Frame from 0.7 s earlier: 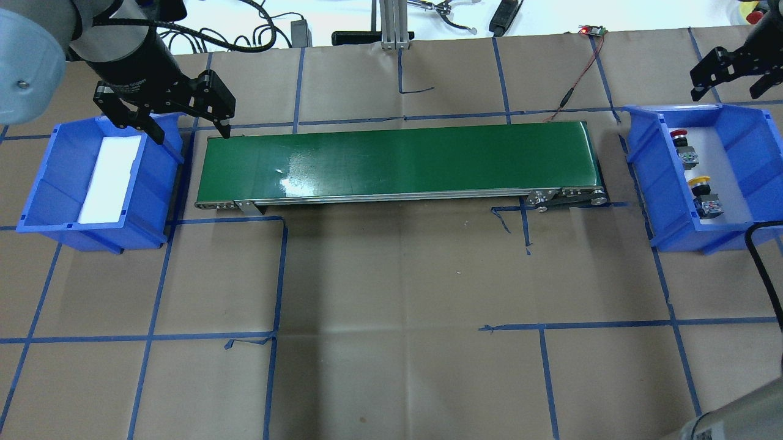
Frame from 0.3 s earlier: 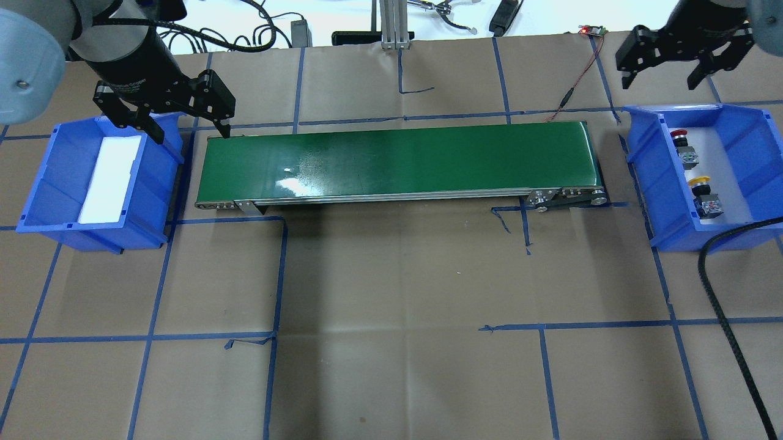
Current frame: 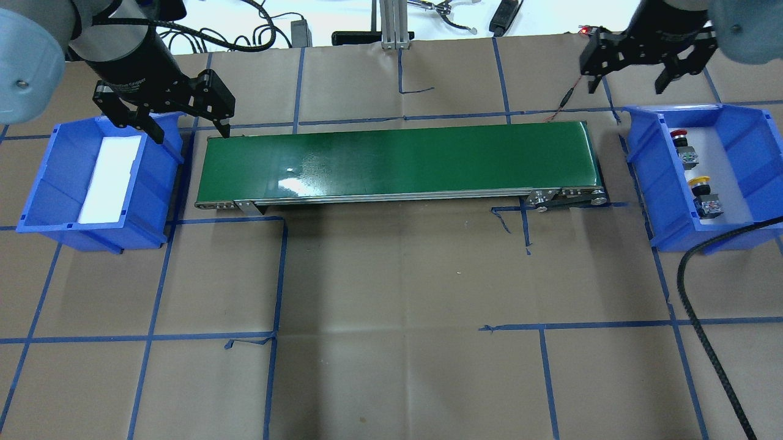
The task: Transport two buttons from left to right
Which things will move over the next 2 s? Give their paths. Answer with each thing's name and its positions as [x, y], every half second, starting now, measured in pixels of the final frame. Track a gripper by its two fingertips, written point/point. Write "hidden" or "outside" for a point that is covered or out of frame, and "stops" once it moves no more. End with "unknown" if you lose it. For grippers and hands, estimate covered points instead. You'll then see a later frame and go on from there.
robot's right gripper: [559, 98]/[622, 99] [522, 124]/[588, 127] [523, 137]/[590, 139] stops

